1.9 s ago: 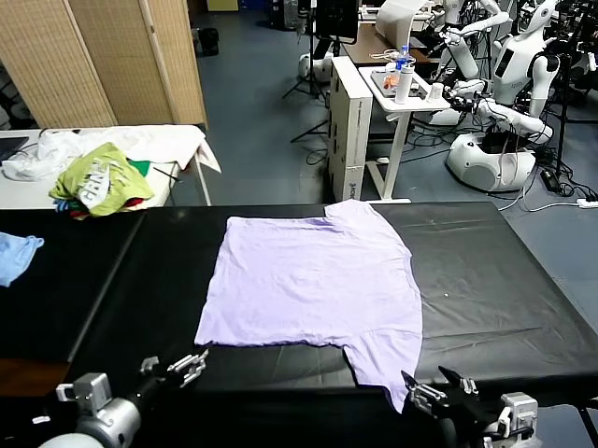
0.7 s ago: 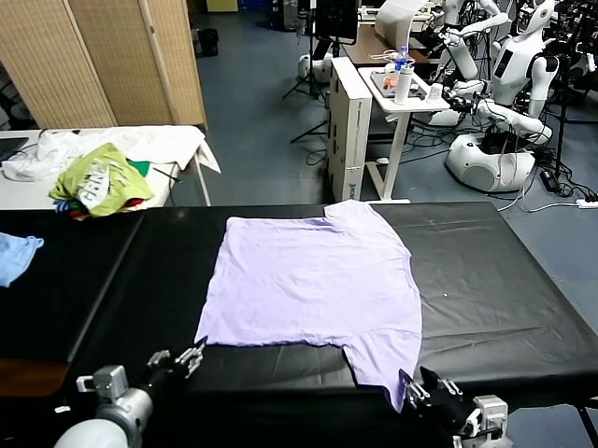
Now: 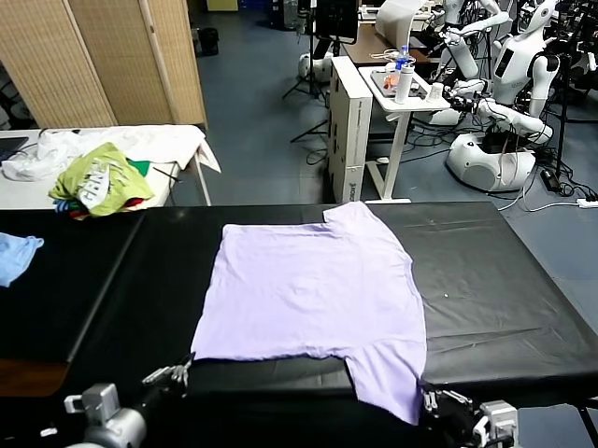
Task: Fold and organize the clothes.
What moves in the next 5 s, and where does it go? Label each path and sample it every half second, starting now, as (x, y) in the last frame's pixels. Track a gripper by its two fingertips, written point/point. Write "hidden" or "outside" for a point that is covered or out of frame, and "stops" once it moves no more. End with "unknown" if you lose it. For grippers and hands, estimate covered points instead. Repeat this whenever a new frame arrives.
lavender T-shirt: (320, 301) (316, 301) (313, 285) (311, 274) (308, 272) (308, 272) (308, 272) (308, 279) (308, 297) (306, 310) (306, 311)
left gripper: (195, 353)/(192, 354) (186, 336)/(183, 338) (194, 313)/(191, 314) (197, 298)/(194, 298) (197, 298)/(191, 300) (202, 305)/(189, 307) (207, 312)/(187, 314) (205, 325)/(185, 328) (193, 349)/(184, 351) (187, 363)/(179, 363) (188, 337)/(156, 336)
right gripper: (418, 381)/(421, 381) (416, 349)/(420, 349) (408, 307)/(411, 307) (400, 279)/(403, 280) (394, 281)/(399, 281) (394, 295)/(405, 293) (395, 309)/(411, 305) (401, 325)/(416, 321) (415, 346)/(422, 344) (418, 352)/(426, 350) (407, 324)/(437, 315)

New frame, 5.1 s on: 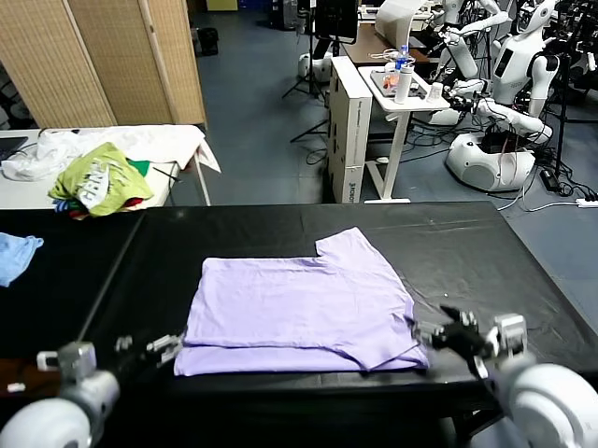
lavender T-shirt: (306, 311) (306, 311) (306, 311) (306, 311) (306, 311) (306, 309) (306, 309) (306, 316) (306, 323) (306, 331) (306, 333)
left gripper: (189, 330)/(149, 329) (205, 275)/(174, 273) (209, 263)/(184, 257) (212, 259)/(191, 256) (216, 259)/(200, 258) (211, 259)/(207, 259) (205, 259)/(202, 259) (203, 274)/(200, 274) (202, 292)/(199, 292) (201, 309)/(198, 309) (197, 322)/(194, 322)
right gripper: (405, 316)/(440, 306) (381, 258)/(411, 249) (364, 248)/(389, 240) (361, 249)/(383, 241) (361, 251)/(379, 244) (369, 246)/(374, 244) (373, 237)/(377, 236) (383, 260)/(387, 259) (394, 287)/(397, 286) (405, 312)/(407, 312) (405, 314)/(408, 314)

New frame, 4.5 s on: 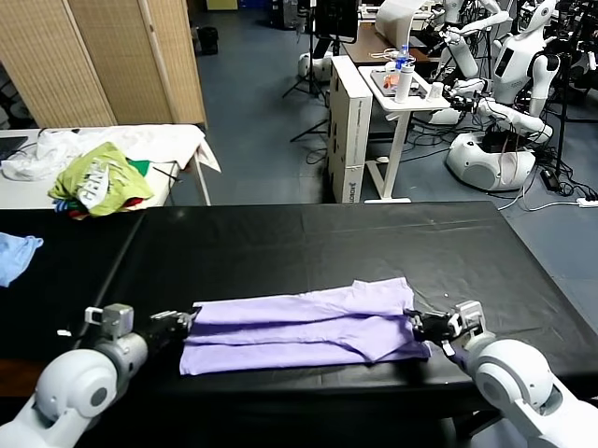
left gripper: (201, 308)/(198, 308) (197, 322)/(194, 322) (193, 335)/(191, 335) (197, 311)/(161, 307) (205, 310)/(175, 307) (202, 312)/(187, 311) (199, 311)/(196, 311) (199, 301)/(190, 301) (201, 310)/(170, 310) (199, 318)/(181, 318) (197, 325)/(191, 325)
right gripper: (405, 312)/(407, 312) (405, 314)/(408, 314) (405, 316)/(408, 315) (396, 301)/(429, 291) (385, 289)/(416, 285) (390, 285)/(406, 282) (394, 284)/(398, 283) (392, 295)/(405, 292) (391, 292)/(425, 287) (394, 289)/(429, 283) (397, 285)/(433, 279)

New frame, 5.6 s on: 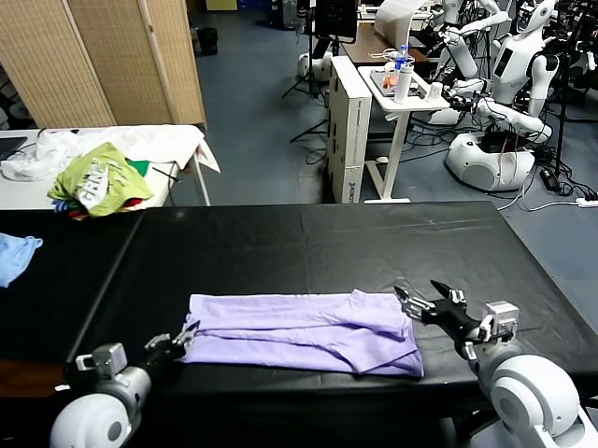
lavender T-shirt: (305, 332) (305, 332) (303, 332) (293, 331) (279, 330) (228, 328) (192, 325) (211, 324) (229, 324) (235, 324) (241, 324)
left gripper: (200, 321)/(184, 327) (207, 322)/(182, 328) (197, 326)/(195, 327) (186, 322)/(183, 323) (173, 321)/(170, 322) (123, 319)/(120, 319) (93, 306)/(90, 307) (140, 299)/(137, 300) (188, 292)/(184, 293) (218, 296)/(214, 297) (248, 301)/(244, 301)
right gripper: (394, 286)/(430, 280) (392, 287)/(429, 281) (391, 287)/(427, 281) (390, 288)/(426, 282) (390, 287)/(426, 281) (388, 286)/(424, 279) (390, 287)/(426, 281) (392, 289)/(428, 283) (393, 290)/(429, 286) (395, 295)/(432, 290) (398, 300)/(435, 296)

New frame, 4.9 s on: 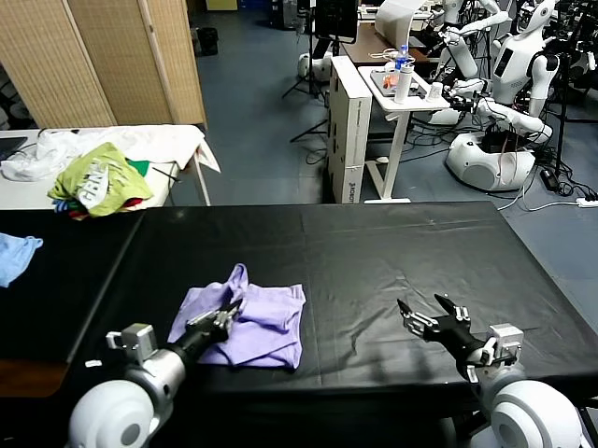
left gripper: (242, 300)/(238, 301) (272, 304)/(268, 305) (281, 307)/(278, 308) (288, 308)/(275, 308) (295, 314)/(263, 311) (249, 295)/(214, 294) (206, 290)/(168, 290) (205, 294)/(168, 294) (204, 298)/(167, 297) (202, 302)/(167, 301) (202, 304)/(165, 304)
right gripper: (397, 299)/(435, 294) (400, 307)/(436, 302) (401, 308)/(439, 303) (400, 309)/(437, 304) (396, 309)/(433, 304) (340, 311)/(373, 290) (278, 347)/(296, 302) (284, 352)/(303, 317) (290, 357)/(309, 331) (295, 317)/(321, 303) (300, 303)/(309, 301)

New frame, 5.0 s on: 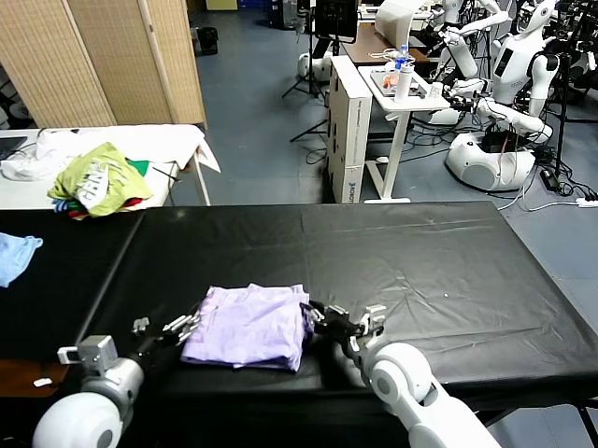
lavender T-shirt: (248, 326) (256, 323) (257, 323) (257, 323) (257, 323) (257, 323) (257, 323) (258, 322) (241, 322) (178, 317) (148, 310)
left gripper: (202, 304)/(165, 304) (202, 305)/(165, 305) (215, 298)/(180, 306) (224, 301)/(194, 315) (223, 303)/(199, 314) (222, 304)/(204, 313) (221, 306)/(208, 312) (217, 308)/(213, 310) (198, 307)/(194, 309) (134, 292)/(130, 293) (128, 286)/(124, 287)
right gripper: (300, 303)/(309, 301) (307, 301)/(311, 301) (316, 301)/(346, 294) (342, 293)/(375, 287) (344, 294)/(377, 288) (345, 295)/(379, 289) (347, 296)/(381, 290) (347, 298)/(380, 291) (346, 299)/(380, 292) (335, 299)/(369, 292) (332, 302)/(366, 296)

